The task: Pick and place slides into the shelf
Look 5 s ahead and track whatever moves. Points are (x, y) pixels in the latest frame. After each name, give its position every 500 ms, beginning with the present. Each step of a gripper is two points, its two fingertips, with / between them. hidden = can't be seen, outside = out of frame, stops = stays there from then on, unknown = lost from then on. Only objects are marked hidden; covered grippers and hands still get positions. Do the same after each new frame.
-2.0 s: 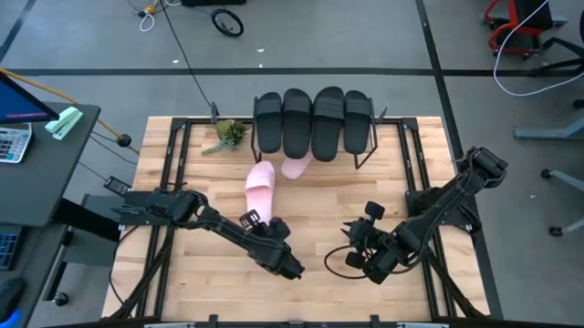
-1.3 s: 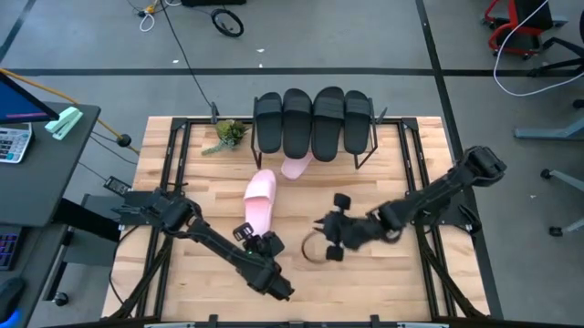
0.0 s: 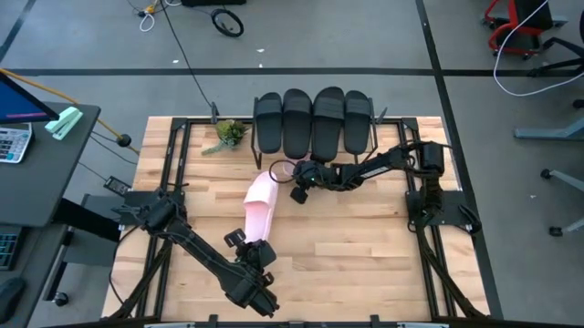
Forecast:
pink slide sandal: (260, 208) (261, 204) (270, 200) (275, 193) (277, 185) (275, 178) (271, 169) (272, 159) (274, 153) stops
robot's left gripper: (255, 243)/(256, 244) (255, 243)/(256, 244) (275, 239)/(276, 240) (277, 228)/(278, 230) (282, 213)/(283, 214) (273, 212)/(274, 213) (276, 202)/(276, 203) (278, 188)/(279, 189) (277, 176)/(278, 179) (277, 173)/(282, 182) (277, 190)/(278, 202)
robot's right gripper: (294, 177)/(295, 175) (311, 179)/(311, 179) (310, 191)/(311, 190) (327, 200)/(327, 199) (334, 213)/(335, 213) stops

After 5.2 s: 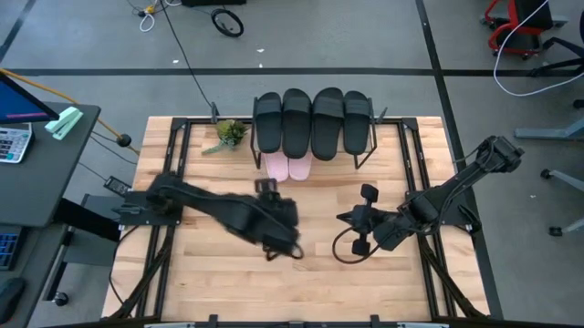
robot's left gripper: (280, 199)/(282, 213) (234, 174)/(241, 186) (238, 210)/(241, 221) (236, 210)/(234, 222) (232, 201)/(231, 212) (233, 202)/(232, 213) (233, 203)/(232, 213) (233, 203)/(232, 213) (231, 211)/(227, 224) (231, 205)/(228, 218) (229, 201)/(225, 213)
robot's right gripper: (337, 217)/(337, 217) (367, 225)/(367, 224) (363, 259)/(362, 258) (374, 233)/(373, 232) (376, 225)/(376, 224) (369, 220)/(369, 219) stops

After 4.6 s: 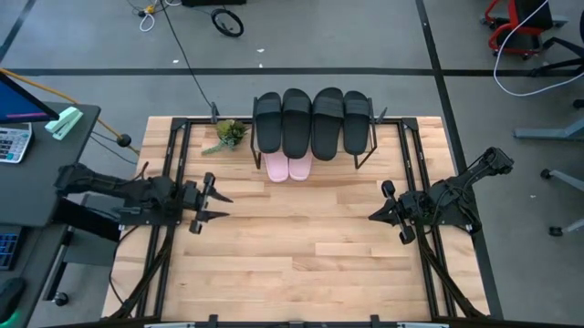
robot's right gripper: (369, 219)/(369, 218) (369, 219)/(369, 218) (369, 219)/(369, 218) (369, 219)/(369, 218) (374, 225)/(373, 224) (376, 232)/(375, 231) stops

